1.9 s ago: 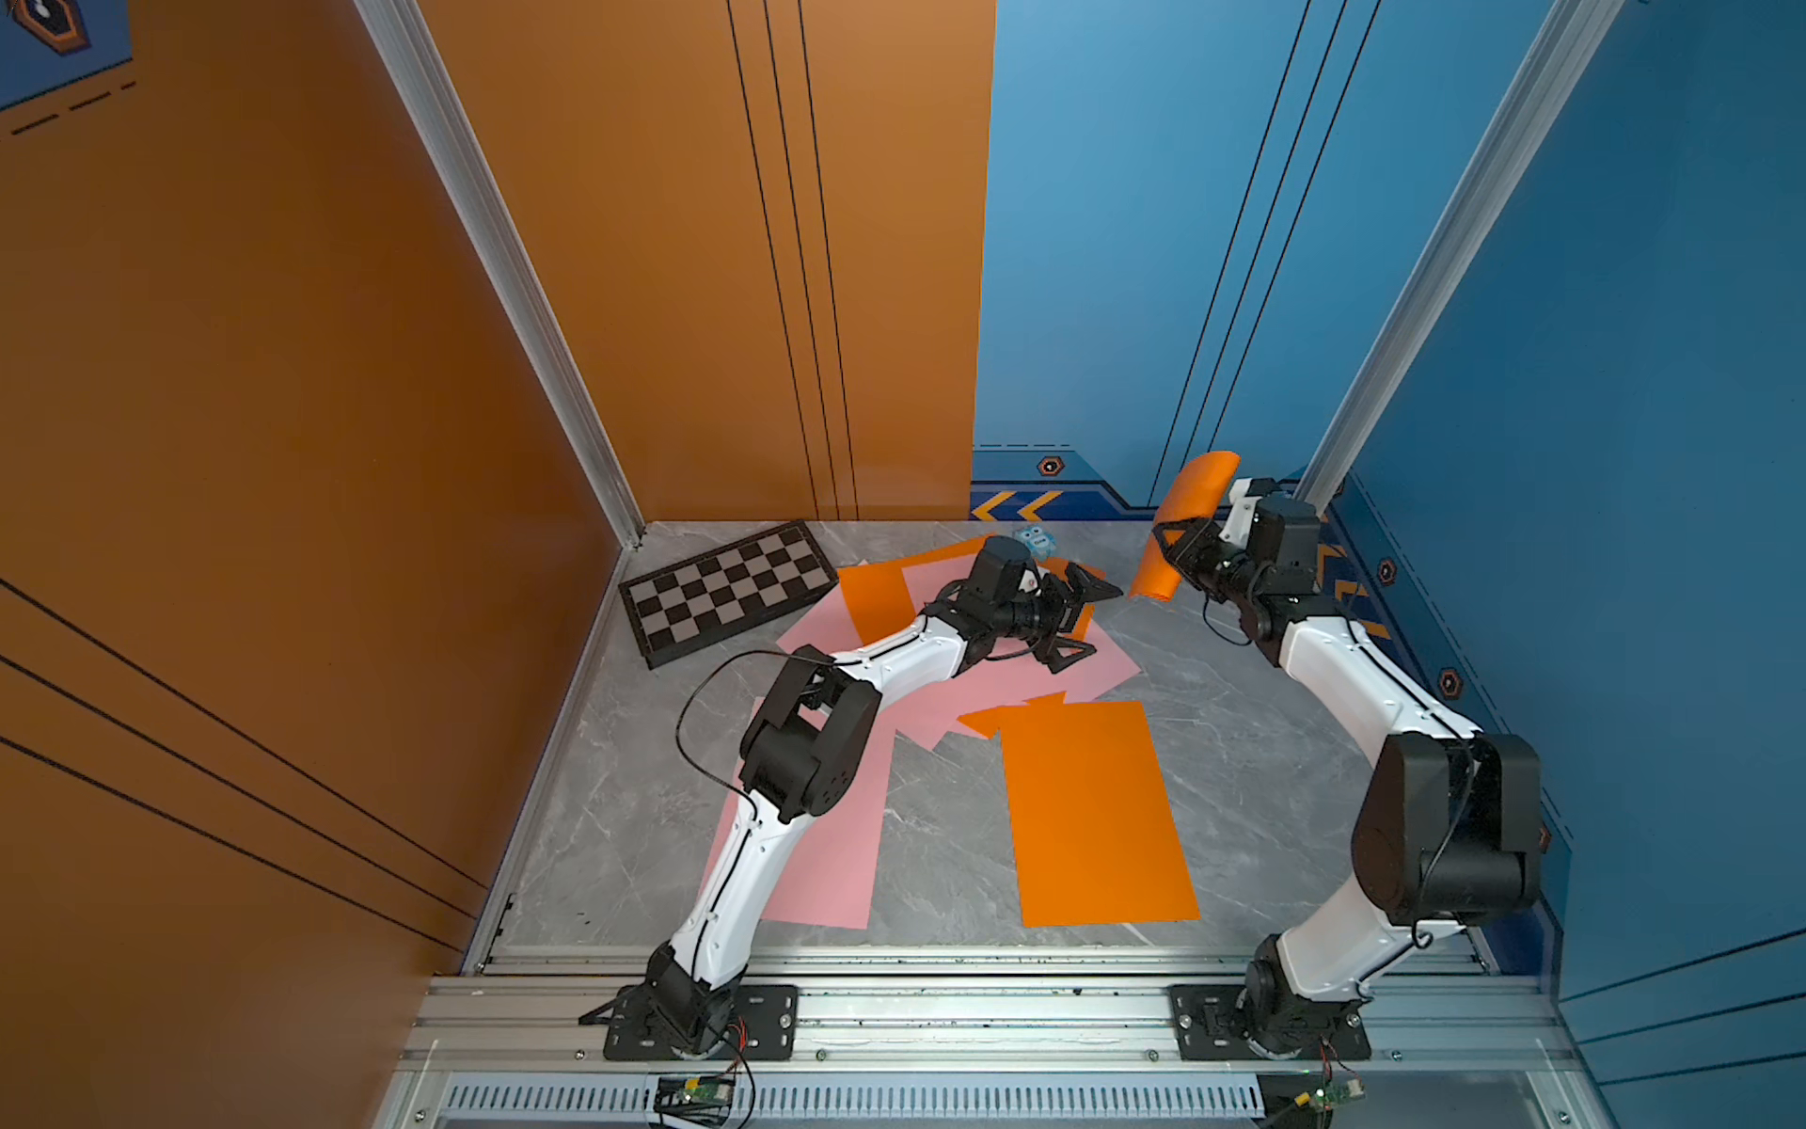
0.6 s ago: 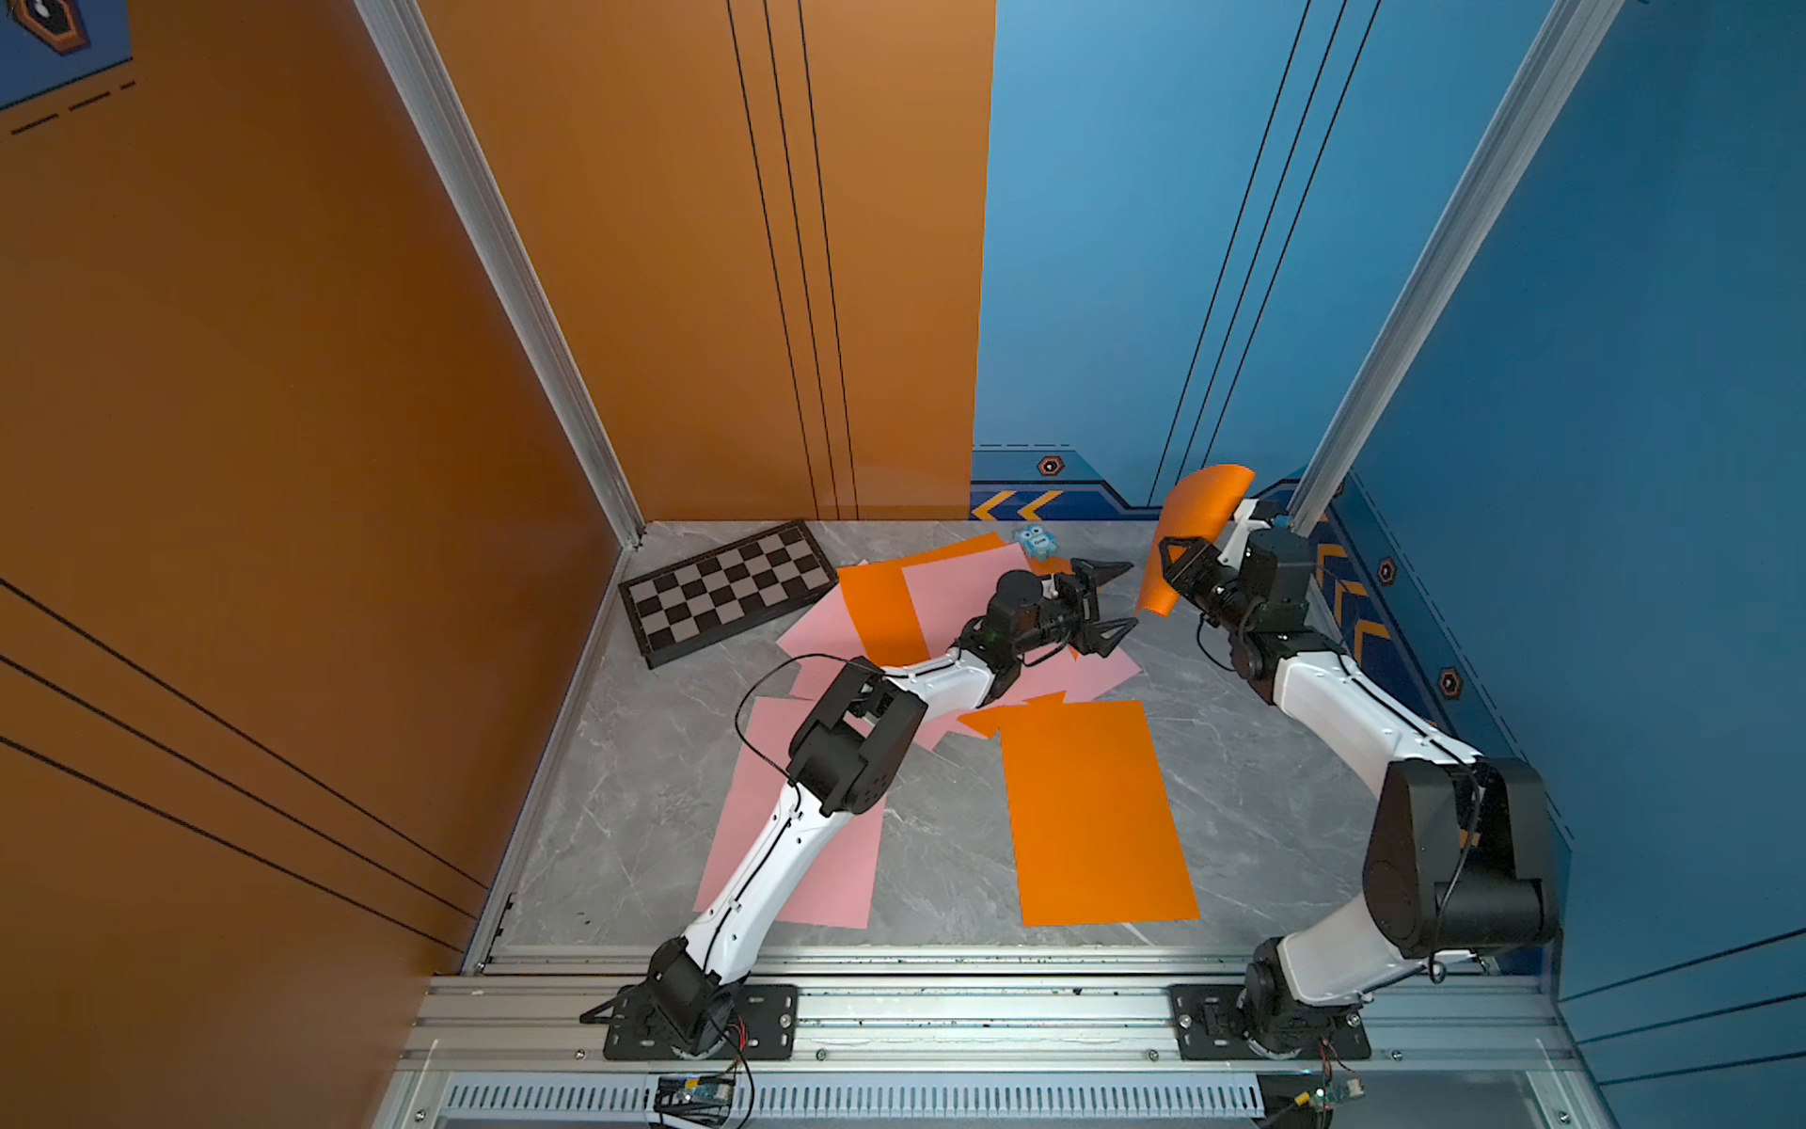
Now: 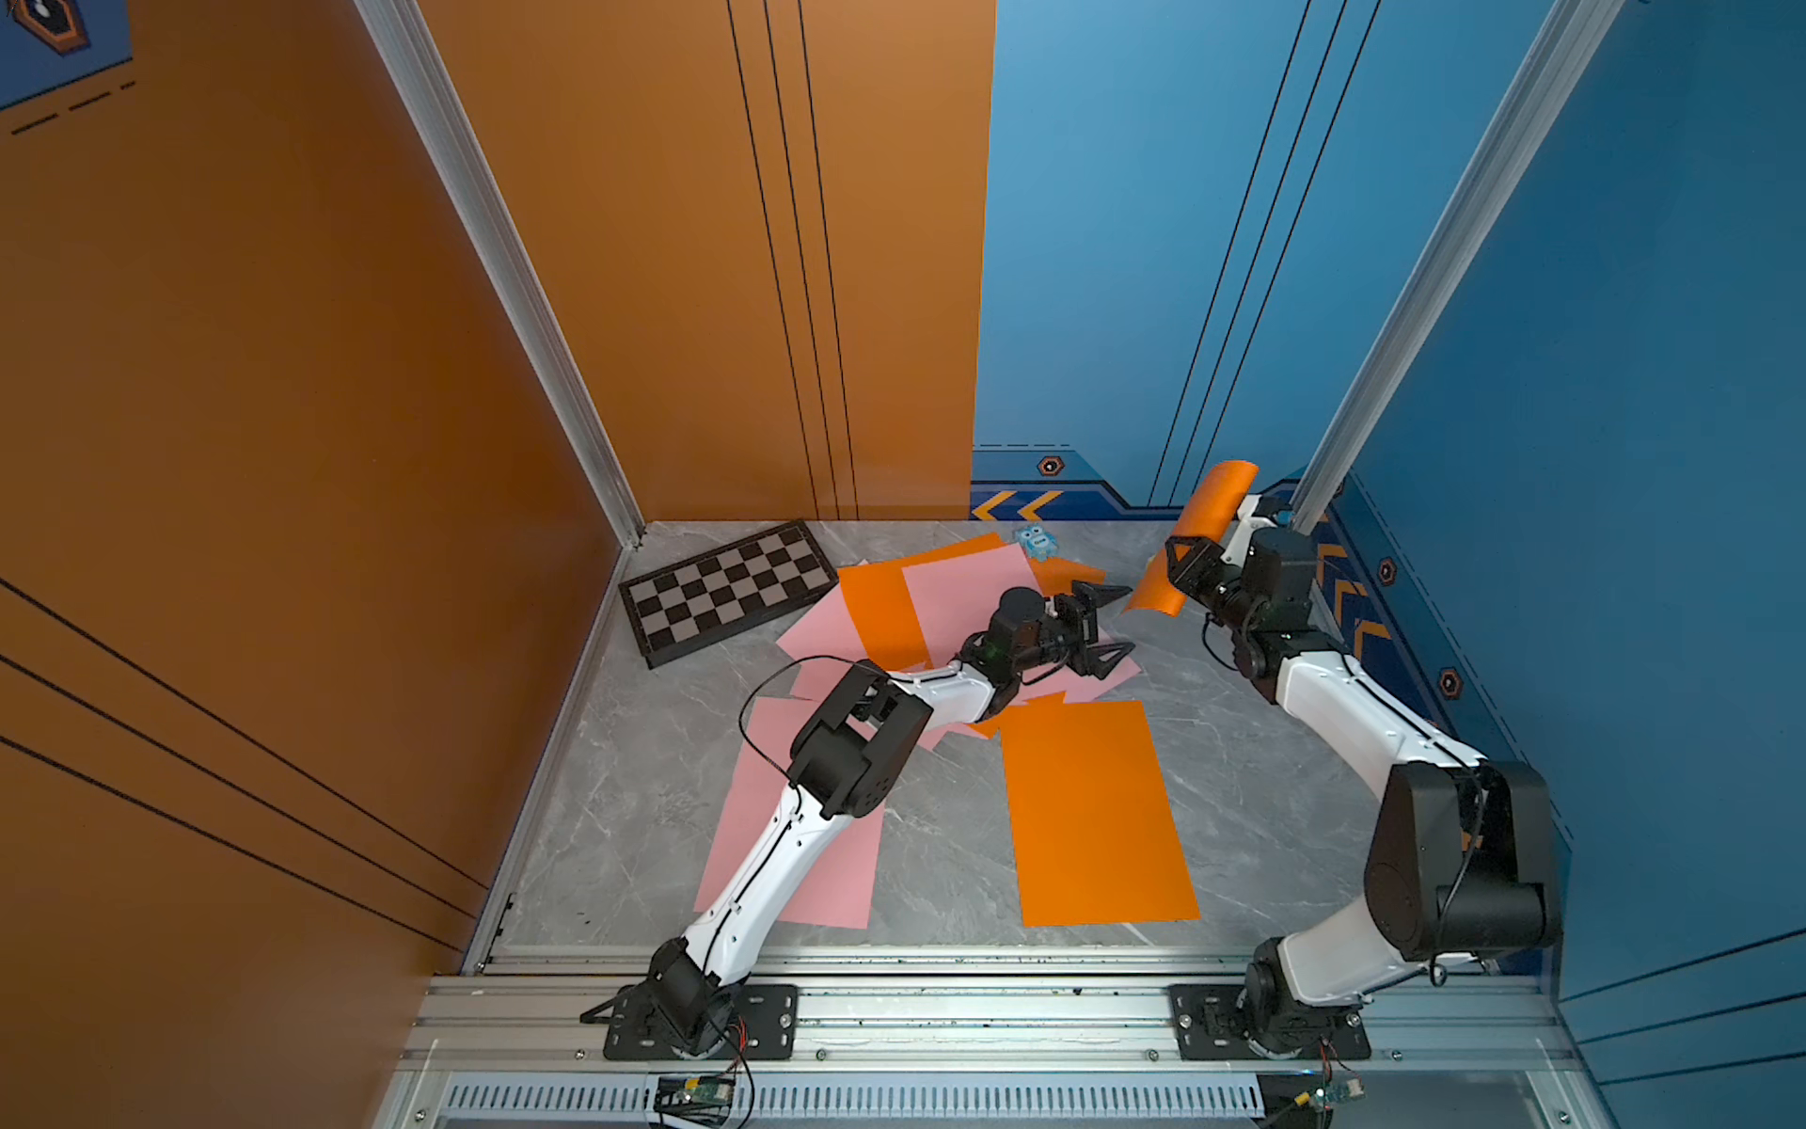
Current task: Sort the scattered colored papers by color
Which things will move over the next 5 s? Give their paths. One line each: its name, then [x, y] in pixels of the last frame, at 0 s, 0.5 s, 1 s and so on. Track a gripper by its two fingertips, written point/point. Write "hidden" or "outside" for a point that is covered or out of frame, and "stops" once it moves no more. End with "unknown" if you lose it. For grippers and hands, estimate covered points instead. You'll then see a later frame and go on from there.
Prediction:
orange paper sheet 1: [1194, 536] [1182, 548] [1170, 560] [1160, 587] [1130, 606] [1111, 620] [1146, 689] [1118, 773] [1099, 791] [1107, 798] [1107, 805]
robot's left gripper: [1134, 643]/[1132, 589] [1142, 607]/[1138, 568] [1113, 594]/[1112, 590] [1099, 588]/[1099, 587] [1089, 575]/[1091, 574] [1111, 644]/[1112, 644] [1140, 671]/[1142, 672] [1048, 713]/[1049, 712] [1052, 709]/[1053, 708] [1053, 726]/[1054, 726] [1050, 729]/[1051, 728]
robot's right gripper: [1170, 540]/[1184, 550] [1175, 551]/[1190, 561] [1173, 576]/[1189, 586] [1178, 586]/[1224, 616] [1202, 606]/[1255, 644] [1213, 642]/[1263, 686] [1237, 656]/[1281, 707] [1256, 667]/[1296, 723] [1253, 673]/[1292, 730] [1248, 674]/[1287, 730] [1234, 675]/[1274, 730]

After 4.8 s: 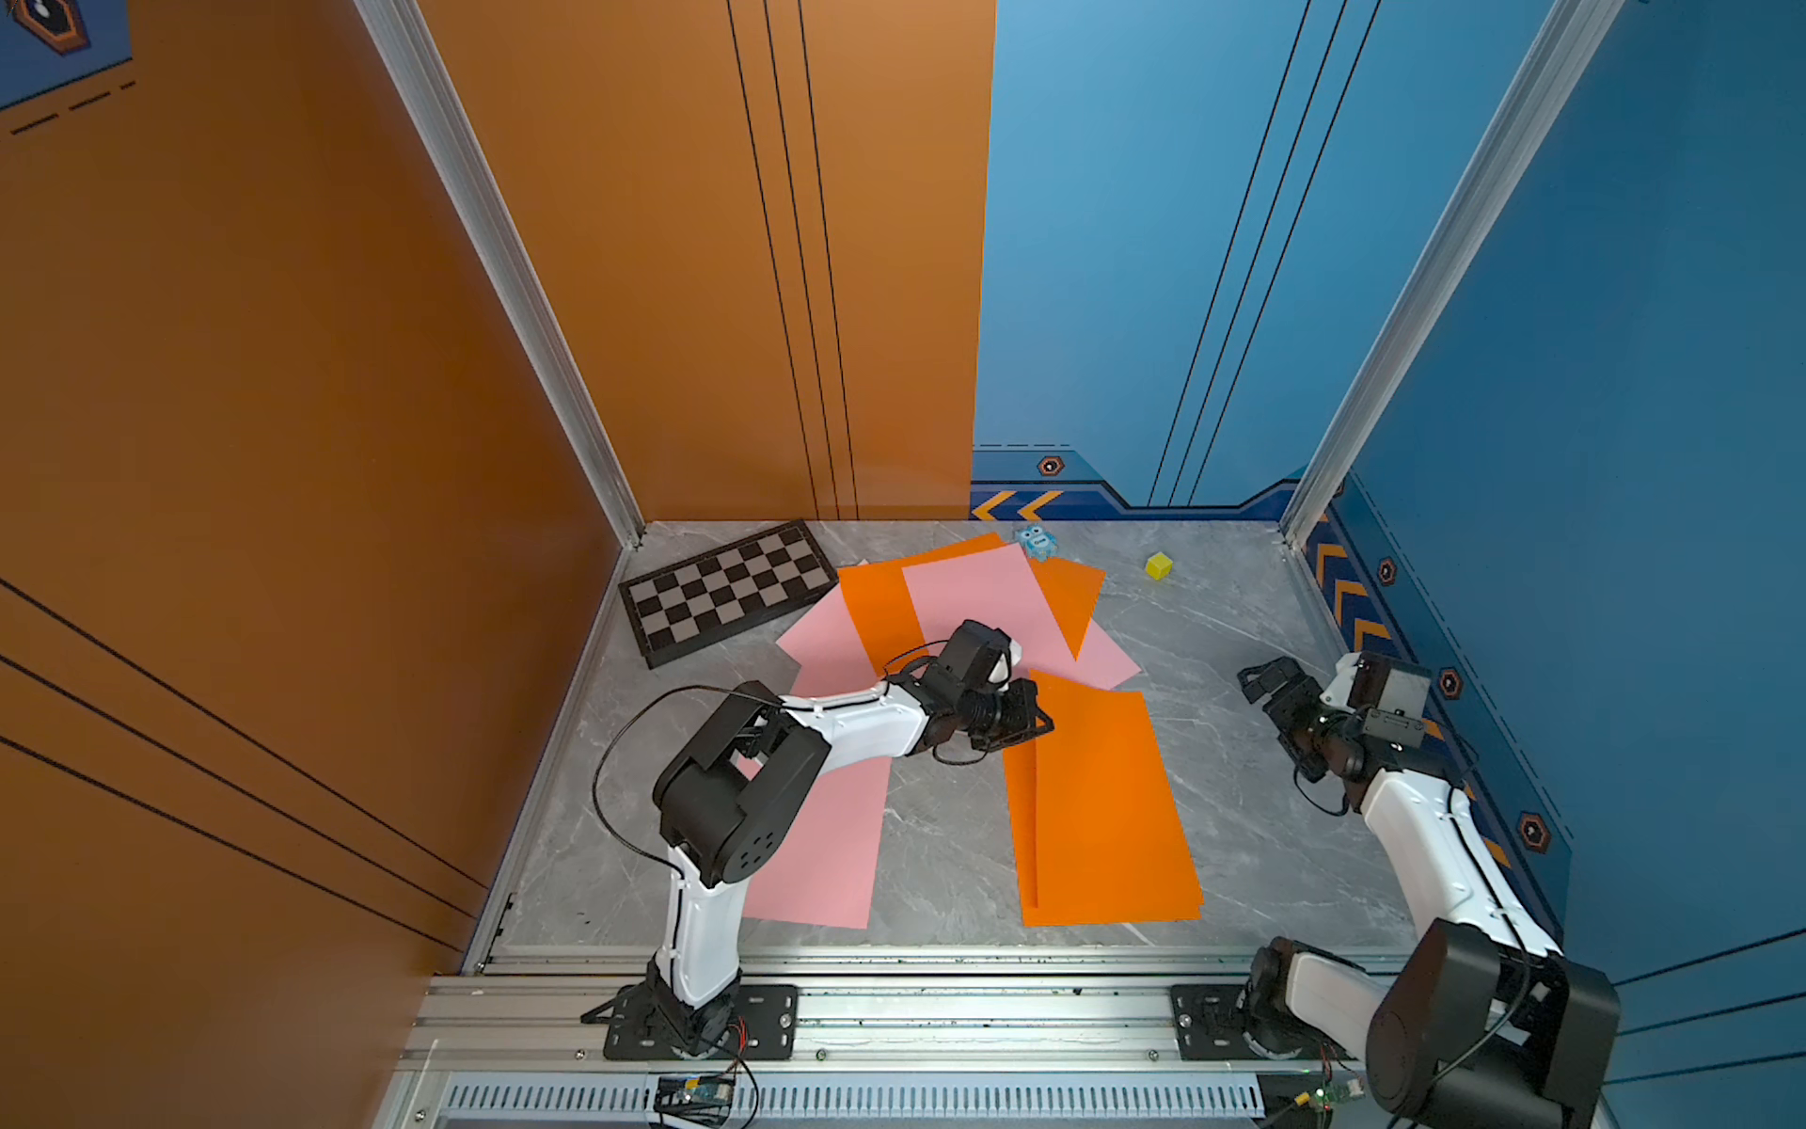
robot's left gripper: [1052, 728]/[1053, 727] [1016, 752]/[1060, 737] [971, 706]/[1031, 695] [909, 669]/[964, 644] [907, 649]/[952, 615] [914, 645]/[955, 606] [923, 639]/[962, 599] [929, 637]/[966, 597] [929, 637]/[966, 596] [929, 636]/[964, 595] [924, 615]/[960, 575]
robot's right gripper: [1241, 674]/[1281, 729] [1221, 677]/[1263, 730] [1153, 664]/[1198, 708] [1062, 585]/[1109, 614] [1027, 591]/[1075, 614] [1027, 594]/[1074, 616] [1015, 593]/[1058, 616] [1006, 596]/[1040, 619] [990, 608]/[1014, 631] [994, 627]/[1005, 637] [1001, 593]/[1010, 601]

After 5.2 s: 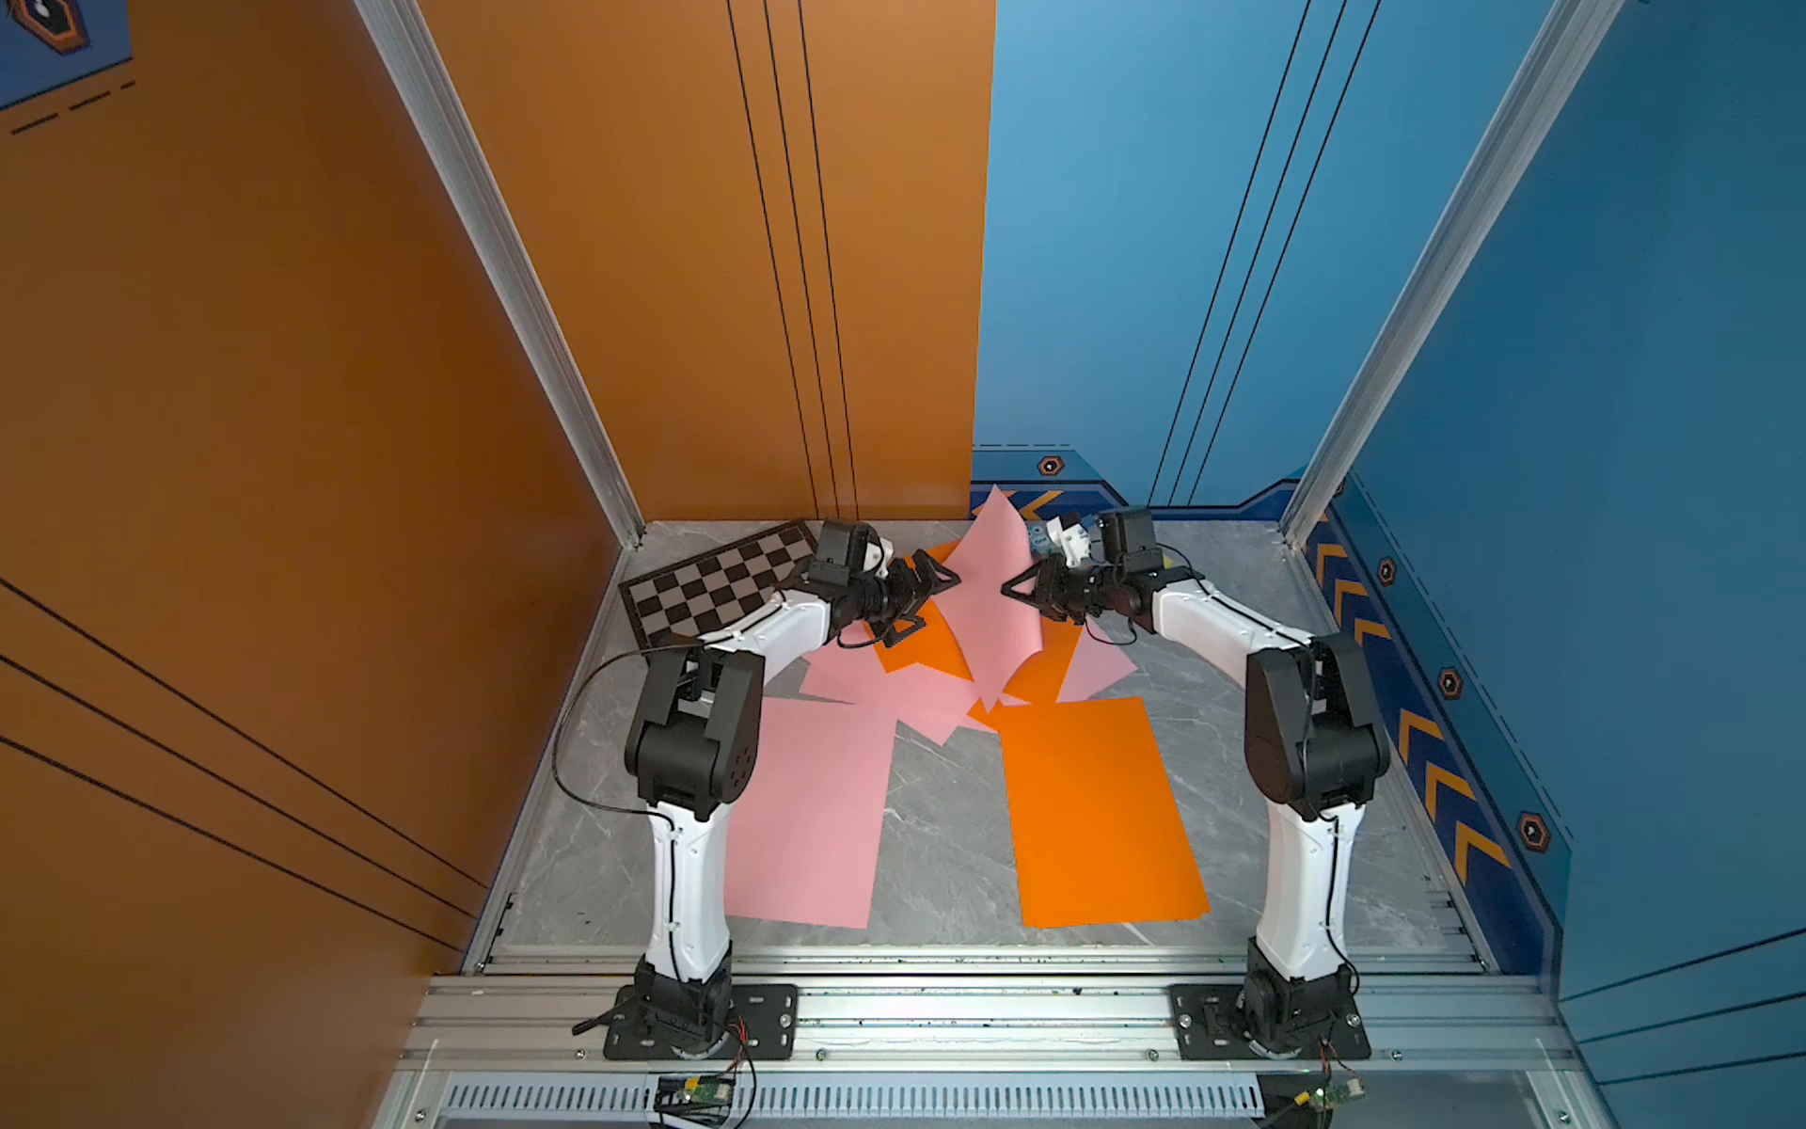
pink paper sheet 1: [990, 596] [999, 590] [1010, 576] [1019, 584] [1033, 593] [1036, 598] [1050, 617] [1028, 593] [998, 600] [988, 614] [971, 627]
robot's left gripper: [924, 621]/[958, 580] [921, 650]/[949, 607] [963, 635]/[980, 589] [996, 611]/[985, 561] [992, 586]/[988, 569] [996, 576]/[995, 573] [1024, 570]/[1024, 569] [1018, 608]/[1020, 608] [1003, 583]/[1004, 583] [951, 575]/[952, 575] [927, 592]/[937, 592]
robot's right gripper: [1003, 589]/[1011, 595] [1003, 577]/[1009, 581] [1007, 550]/[1013, 554] [1031, 566]/[1037, 569] [1053, 574]/[1059, 578] [1068, 591]/[1079, 598] [1115, 587]/[1141, 614] [1116, 579]/[1130, 607] [1085, 569]/[1079, 582] [1074, 560]/[1070, 563] [1041, 567]/[1041, 567]

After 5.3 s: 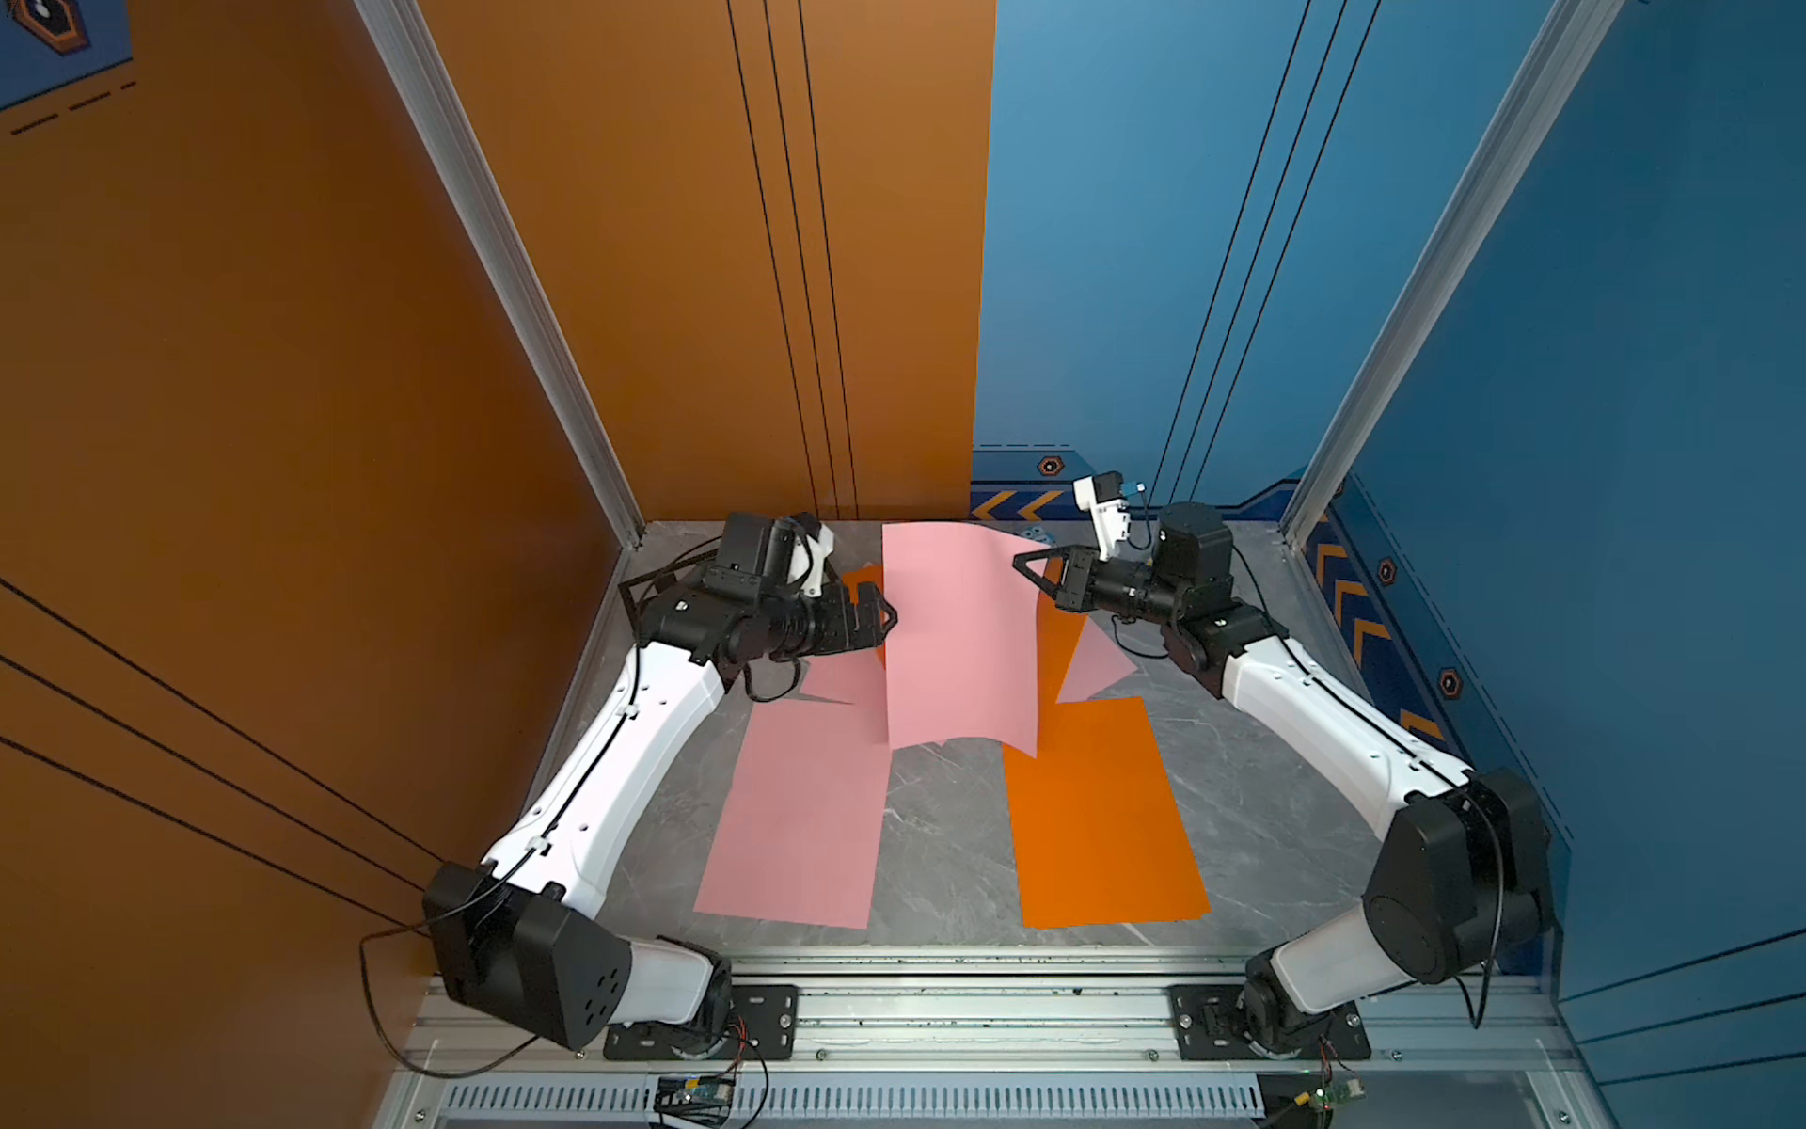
pink paper sheet 1: [959, 635] [996, 677] [906, 700] [817, 724] [785, 780] [800, 818] stops
robot's left gripper: [828, 631]/[894, 618] [686, 720]/[744, 671] [629, 776]/[666, 707] [618, 796]/[645, 722] [619, 796]/[645, 722] [623, 795]/[648, 722] [623, 793]/[648, 720] [624, 793]/[649, 720] [626, 791]/[650, 719] [681, 750]/[720, 690] [819, 632]/[870, 600]
robot's right gripper: [1015, 562]/[1016, 562] [963, 610]/[964, 610] [848, 718]/[849, 716] [804, 722]/[806, 721] [862, 659]/[863, 659] [863, 727]/[864, 727] [863, 724]/[864, 725] [859, 698]/[860, 699] [859, 707]/[872, 711] [891, 651]/[940, 657] [982, 618]/[1033, 637]

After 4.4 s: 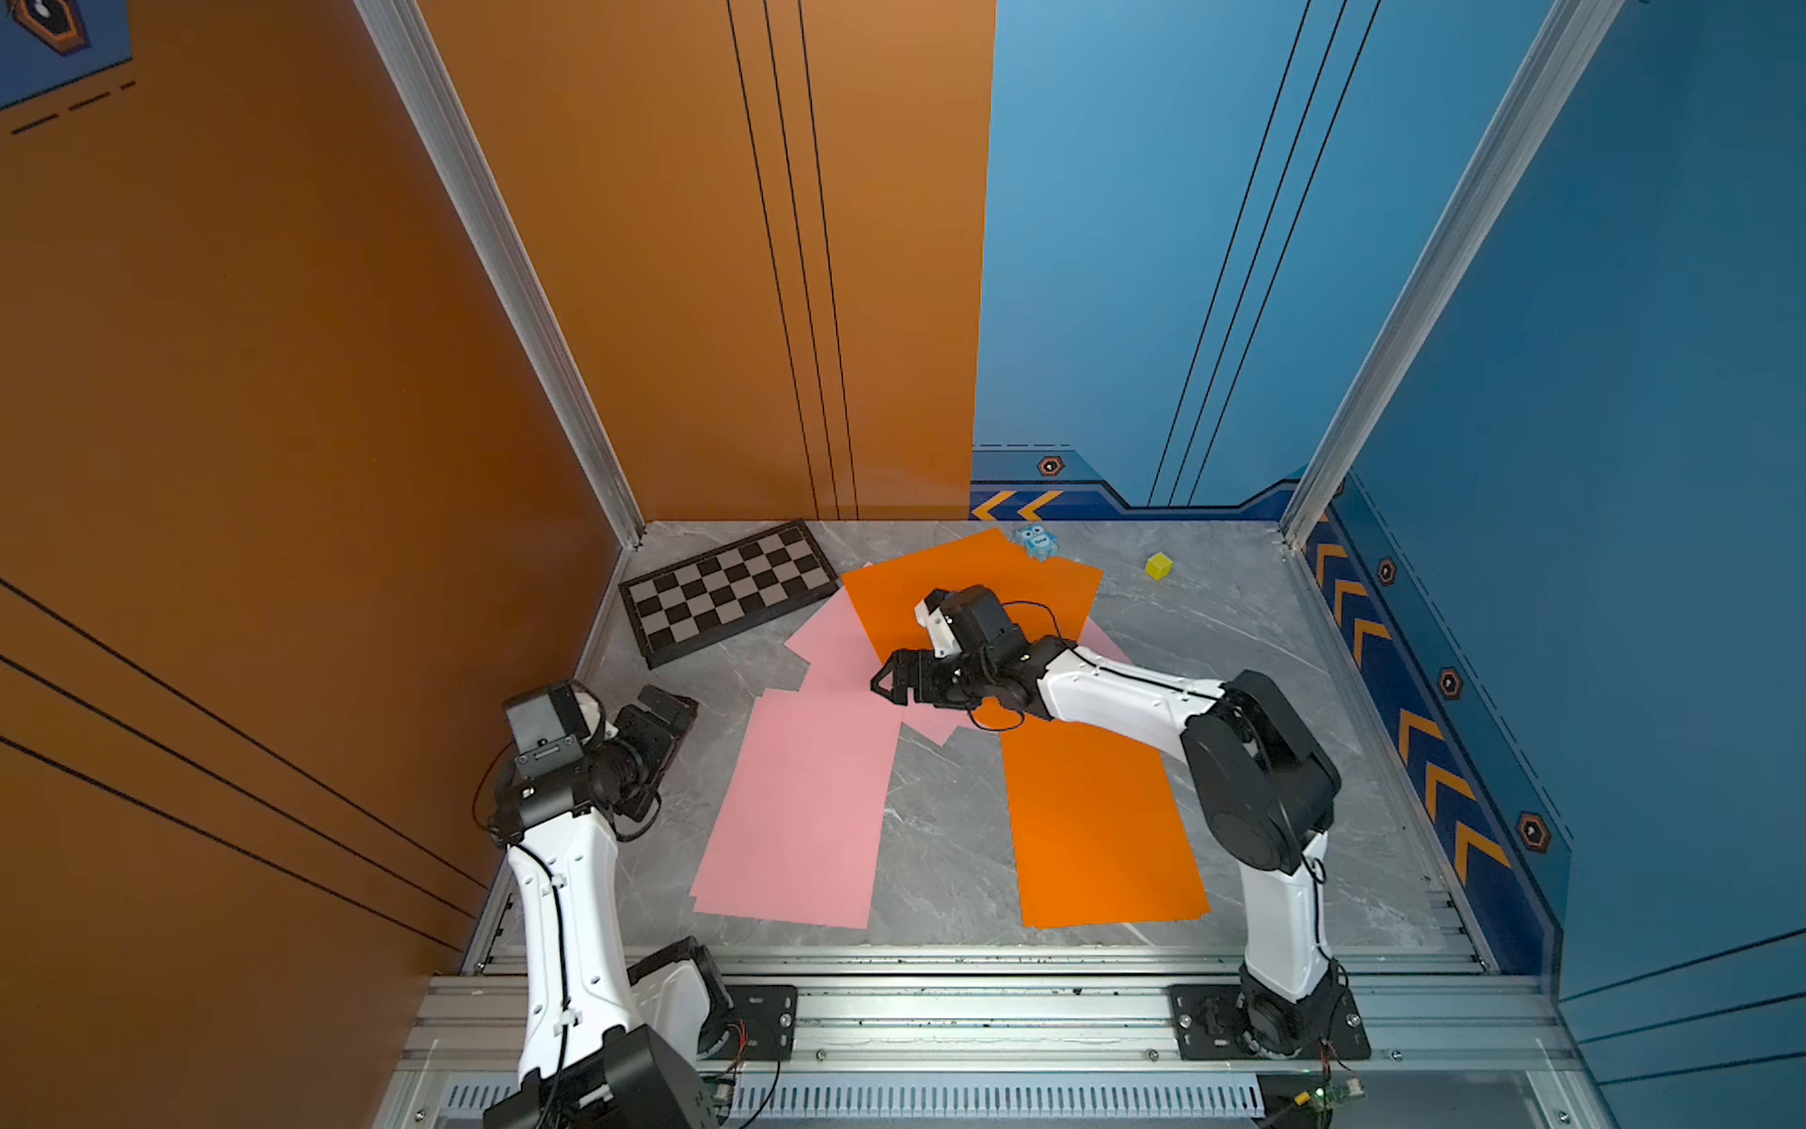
pink paper sheet 2: [897, 658] [897, 658] [898, 658] [901, 659] [909, 664] [939, 680] [951, 686] stops
robot's left gripper: [661, 770]/[695, 704] [794, 652]/[845, 616] [899, 591]/[951, 578] [917, 614]/[966, 602] [943, 630]/[991, 616] [982, 648]/[1031, 634] [924, 590]/[970, 570] [924, 615]/[969, 593] [937, 621]/[981, 600] [947, 622]/[990, 601] [947, 607]/[991, 586]
robot's right gripper: [874, 684]/[922, 689] [978, 613]/[1028, 631] [1002, 609]/[1045, 641] [988, 592]/[1019, 632] [995, 590]/[1025, 633] [1042, 587]/[1070, 633] [1035, 596]/[1068, 637] [1028, 603]/[1061, 644] [1012, 593]/[1041, 636] [995, 588]/[1022, 630] [1016, 591]/[1052, 629]

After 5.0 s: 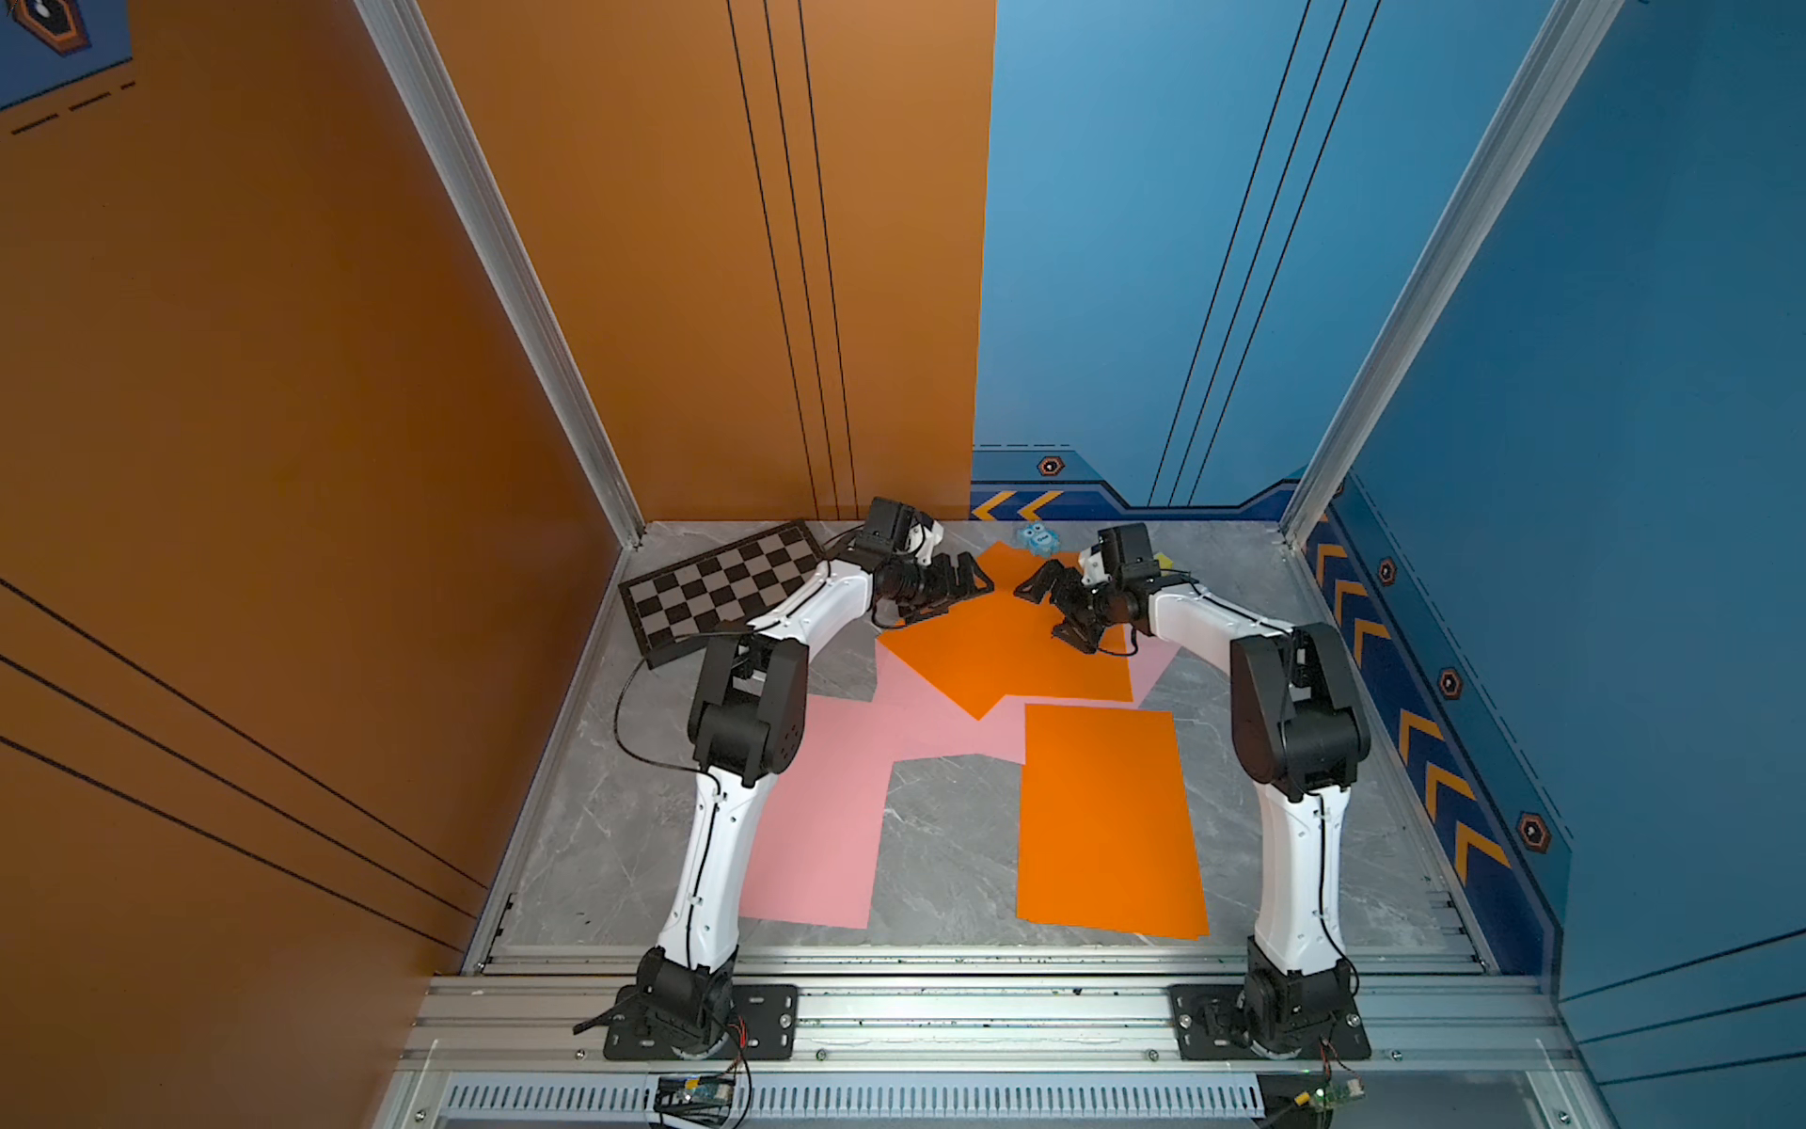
orange paper sheet 2: [990, 629] [988, 628] [986, 627] [985, 627] [985, 627] [984, 624] [981, 610] [980, 598] stops
robot's left gripper: [947, 607]/[991, 586] [931, 598]/[973, 581] [928, 594]/[972, 582] [928, 592]/[973, 582] [926, 569]/[971, 558] [925, 584]/[968, 570] [945, 592]/[986, 578] [951, 597]/[990, 580] [950, 588]/[973, 573] [953, 572]/[965, 563] [956, 563]/[964, 557]

